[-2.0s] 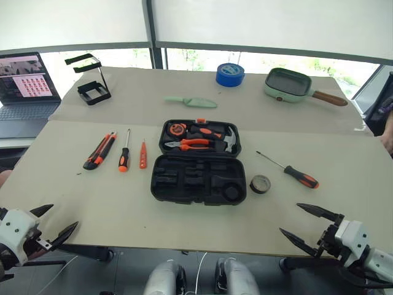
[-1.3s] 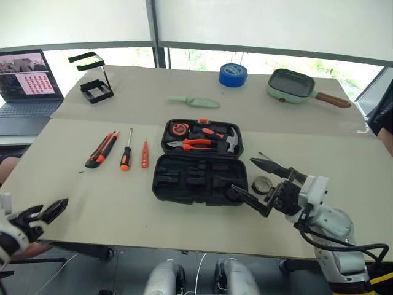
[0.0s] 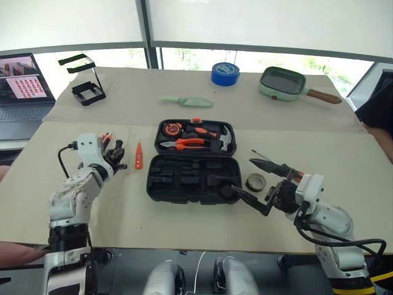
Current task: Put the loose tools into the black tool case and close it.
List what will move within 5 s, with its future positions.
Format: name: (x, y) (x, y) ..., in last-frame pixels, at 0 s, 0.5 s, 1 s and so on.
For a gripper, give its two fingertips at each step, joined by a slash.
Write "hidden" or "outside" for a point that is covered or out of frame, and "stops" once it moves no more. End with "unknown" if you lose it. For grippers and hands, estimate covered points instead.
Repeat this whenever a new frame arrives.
orange and black screwdriver: (119, 153) (182, 155) (188, 161) (185, 162) stops
orange and black screwdriver: (290, 172) (292, 172) (294, 172) (294, 172) (295, 172) (295, 173) (295, 173) (293, 172) (295, 174) (297, 176) (278, 174)
left gripper: (115, 151)/(123, 149) (179, 153)/(182, 156) (185, 159)/(186, 164) (186, 160)/(187, 164) (191, 160)/(192, 164) (196, 160)/(197, 163) (183, 164)/(185, 178) (165, 170)/(168, 198) (165, 172)/(170, 201) (166, 174)/(172, 205) (157, 170)/(167, 199)
right gripper: (249, 160)/(231, 186) (270, 153)/(254, 182) (272, 157)/(255, 185) (268, 161)/(252, 190) (265, 167)/(252, 195) (262, 173)/(251, 201) (299, 197)/(282, 219) (347, 221)/(322, 235) (330, 203)/(313, 214) (313, 184)/(304, 192) (290, 175)/(284, 184)

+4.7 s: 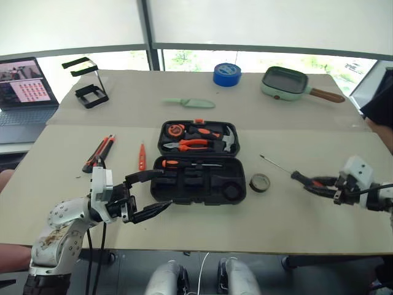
orange and black screwdriver: (297, 176) (265, 173) (233, 169) (212, 168) (209, 170) (208, 171) (208, 171) (209, 172) (212, 172) stops
left gripper: (164, 171)/(173, 201) (152, 170)/(164, 197) (141, 168)/(155, 193) (133, 165)/(149, 189) (134, 163)/(150, 187) (136, 165)/(153, 188) (119, 169)/(139, 189) (82, 185)/(107, 196) (65, 204)/(93, 204) (114, 168)/(136, 167) (131, 152)/(148, 152)
right gripper: (310, 179)/(303, 187) (276, 173)/(272, 182) (242, 167)/(240, 176) (219, 163)/(220, 173) (211, 156)/(212, 171) (200, 160)/(201, 170) (196, 160)/(196, 165) (209, 153)/(206, 164) (247, 154)/(236, 182) (245, 154)/(235, 183) (239, 154)/(229, 184)

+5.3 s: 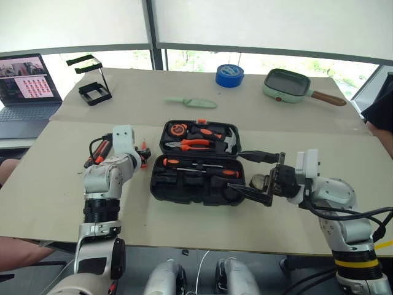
orange voltage tester pen: (144, 155) (135, 152) (168, 167) (180, 175) (180, 175) (181, 174) (182, 175) stops
left gripper: (136, 151)/(149, 150) (133, 152)/(141, 152) (166, 167)/(167, 171) (179, 174)/(178, 180) (181, 173)/(179, 179) (184, 147)/(184, 153) (182, 167)/(181, 171) (183, 168)/(182, 171) (185, 169)/(184, 172) (179, 172)/(178, 181) (123, 189)/(135, 196)
right gripper: (237, 154)/(227, 184) (239, 151)/(228, 182) (250, 158)/(241, 190) (253, 161)/(243, 193) (249, 161)/(239, 192) (246, 168)/(236, 198) (243, 163)/(235, 192) (245, 164)/(236, 193) stops

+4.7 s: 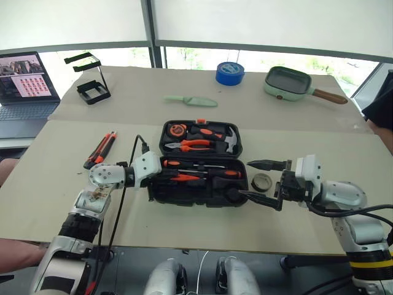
orange and black screwdriver: (186, 165) (187, 165) (188, 165) (185, 165) (178, 167) (179, 166) (182, 165) (184, 166) (185, 168) stops
orange voltage tester pen: (181, 178) (181, 177) (180, 177) (178, 177) (172, 179) (173, 179) (176, 178) (179, 178) (180, 180) stops
orange and black utility knife: (100, 151) (101, 151) (102, 151) (100, 151) (94, 152) (112, 158) (182, 180) (189, 191) (190, 194) stops
left gripper: (179, 173)/(177, 183) (86, 201)/(107, 204) (20, 211)/(56, 210) (57, 161)/(85, 162) (87, 152)/(109, 154) (108, 158)/(119, 161) (179, 175)/(182, 189) (186, 184)/(189, 197) (192, 172)/(193, 181) (195, 168)/(194, 173) (191, 191)/(190, 195)
right gripper: (247, 163)/(238, 191) (247, 164)/(237, 191) (245, 163)/(234, 191) (239, 159)/(226, 187) (236, 153)/(223, 182) (240, 154)/(228, 184) (256, 166)/(248, 197) (256, 171)/(248, 202) (255, 170)/(246, 201) (253, 170)/(245, 199) (252, 169)/(243, 197)

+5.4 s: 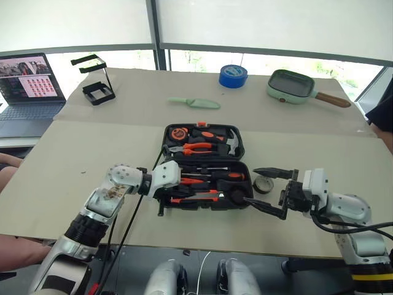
black tool case: (204, 168) (202, 168) (200, 168) (202, 168) (201, 168) (200, 168) (200, 168) (202, 168) (201, 168) (198, 171) (196, 176)
orange and black screwdriver: (189, 170) (187, 170) (185, 170) (186, 169) (186, 169) (185, 170) (185, 169) (186, 169) (185, 169) (183, 171) (181, 176)
orange and black screwdriver: (220, 176) (219, 176) (217, 176) (218, 176) (218, 176) (217, 176) (217, 176) (219, 176) (218, 175) (216, 179) (213, 184)
orange voltage tester pen: (183, 181) (181, 182) (179, 182) (181, 181) (180, 182) (179, 182) (179, 182) (181, 182) (179, 182) (177, 184) (174, 190)
orange and black utility knife: (193, 197) (192, 197) (190, 197) (192, 197) (191, 197) (191, 197) (190, 197) (192, 197) (191, 197) (188, 200) (184, 206)
black tape roll: (263, 184) (262, 184) (260, 183) (262, 183) (263, 183) (264, 182) (249, 185) (239, 195) (237, 194) (234, 199) (232, 207)
left gripper: (195, 192)/(193, 195) (177, 187)/(179, 201) (140, 176)/(148, 203) (139, 184)/(145, 212) (153, 185)/(157, 214) (167, 186)/(169, 217) (167, 187)/(169, 220) (161, 188)/(164, 222) (138, 169)/(143, 184) (138, 162)/(141, 165) (149, 165)/(153, 169)
right gripper: (252, 170)/(243, 198) (283, 183)/(269, 208) (318, 209)/(300, 231) (306, 203)/(292, 222) (286, 194)/(276, 207) (265, 185)/(260, 192) (245, 186)/(242, 194) (235, 192)/(236, 207) (244, 164)/(244, 177) (244, 158)/(242, 162) (241, 167)/(240, 172)

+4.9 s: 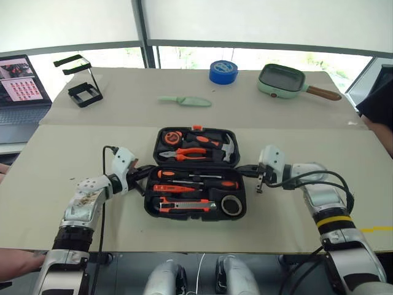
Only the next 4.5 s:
black tool case: (196, 175) (196, 181) (198, 181) (198, 180) (197, 176) (196, 169) (197, 182) (198, 196) (196, 194) (191, 176)
left gripper: (154, 166)/(155, 168) (132, 162)/(144, 170) (156, 157)/(156, 160) (164, 155)/(164, 158) (163, 154)/(164, 158) (153, 148)/(154, 152) (150, 153)/(152, 156) (148, 158)/(149, 161) (149, 164)/(149, 166) (143, 172)/(143, 175)
right gripper: (235, 168)/(235, 171) (265, 165)/(259, 176) (239, 157)/(239, 161) (234, 158)/(234, 162) (234, 155)/(234, 159) (238, 153)/(237, 156) (244, 184)/(244, 187) (251, 215)/(250, 218) (241, 220)/(240, 222) (225, 187)/(225, 190)

